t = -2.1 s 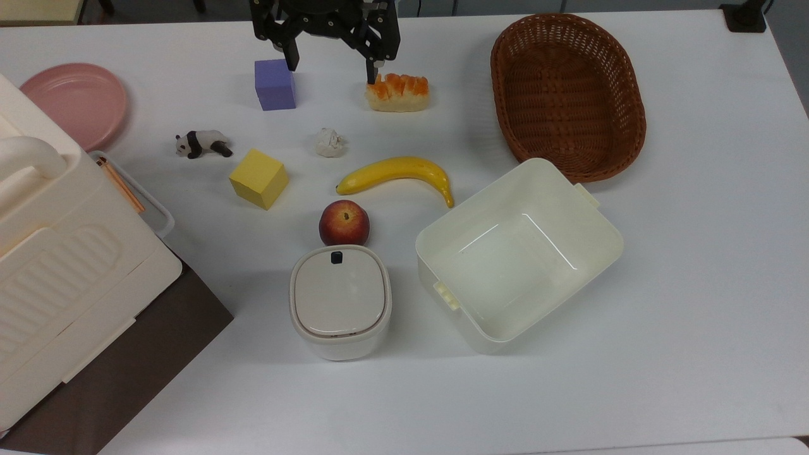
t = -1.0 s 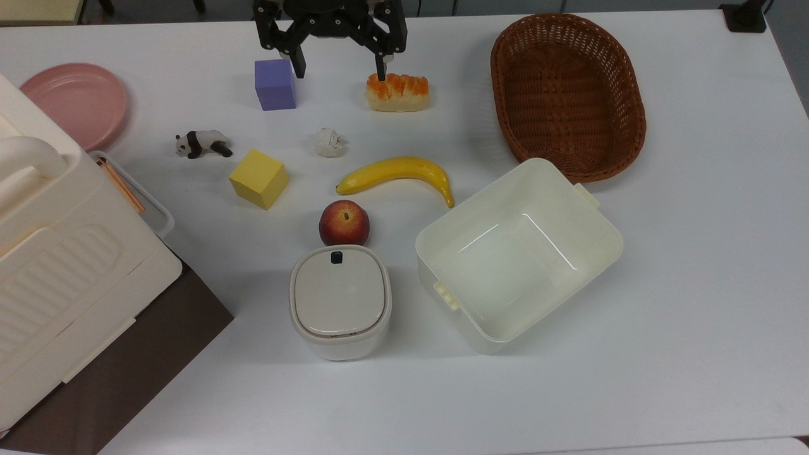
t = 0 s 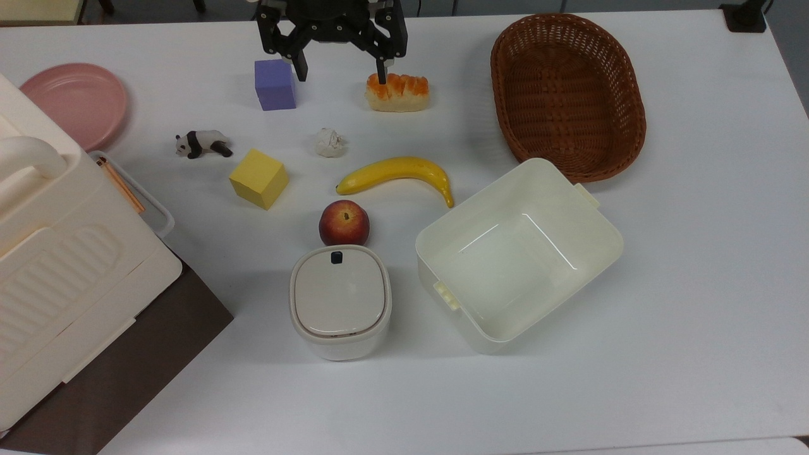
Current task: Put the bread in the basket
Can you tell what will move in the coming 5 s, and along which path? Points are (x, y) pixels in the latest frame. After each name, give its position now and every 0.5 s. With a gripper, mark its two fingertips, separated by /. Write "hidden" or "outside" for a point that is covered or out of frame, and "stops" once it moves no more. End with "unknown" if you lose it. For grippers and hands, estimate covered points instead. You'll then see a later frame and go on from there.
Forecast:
gripper: (306, 77)/(380, 79) (309, 78)/(381, 79) (325, 41)/(393, 44) (332, 16)/(393, 30) (360, 23)/(418, 36) (409, 9)/(448, 39) (416, 28)/(435, 70) (413, 30)/(431, 72) (401, 39)/(419, 81) (396, 56)/(414, 96) (395, 57)/(412, 98)

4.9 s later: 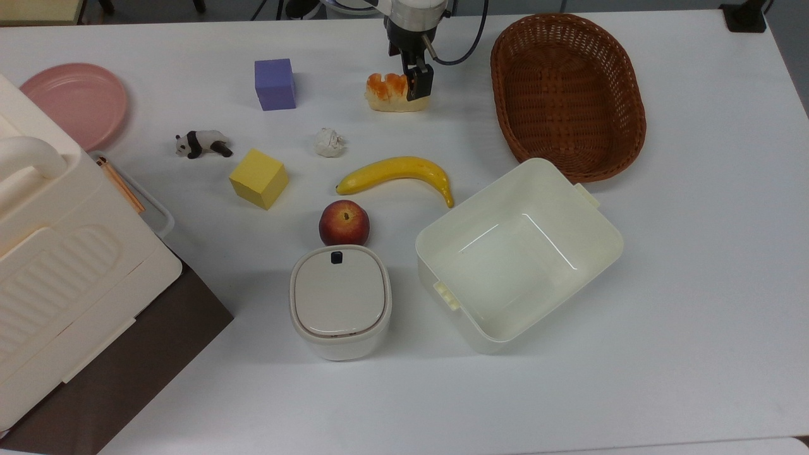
bread roll: (398, 92) (398, 92) (398, 94) (397, 96) (414, 98) (482, 85) (562, 67) (584, 70) (569, 86) (539, 106) (541, 108)
gripper: (395, 56)/(412, 97) (393, 67)/(410, 107) (394, 83)/(405, 106) (398, 95)/(400, 100) (408, 100)/(411, 104) (491, 80)/(497, 83) (563, 61)/(570, 63) (587, 66)/(593, 67) (577, 68)/(600, 72) (565, 59)/(619, 69) (528, 56)/(589, 67)

